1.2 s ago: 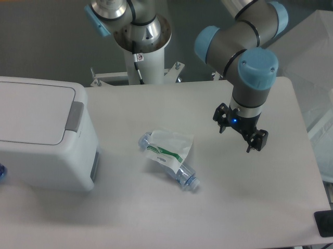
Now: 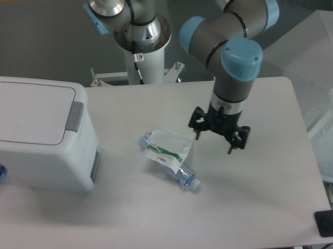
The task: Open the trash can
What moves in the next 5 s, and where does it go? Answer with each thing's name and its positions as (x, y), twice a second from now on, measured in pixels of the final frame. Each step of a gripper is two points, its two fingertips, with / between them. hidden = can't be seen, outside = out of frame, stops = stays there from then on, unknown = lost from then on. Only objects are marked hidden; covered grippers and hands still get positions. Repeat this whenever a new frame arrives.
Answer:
white trash can lid: (34, 113) (34, 113) (34, 113) (34, 113) (34, 113) (34, 113) (34, 113) (22, 95) (5, 83) (2, 96) (2, 96)
gripper: (230, 153)/(200, 141) (182, 148)/(151, 137) (139, 153)/(104, 140) (126, 126)/(89, 113) (125, 126)/(87, 116) (121, 127)/(83, 117) (114, 128)/(78, 117) (114, 129)/(78, 118) (115, 130)/(78, 119) (115, 130)/(78, 119) (159, 143)/(122, 134)

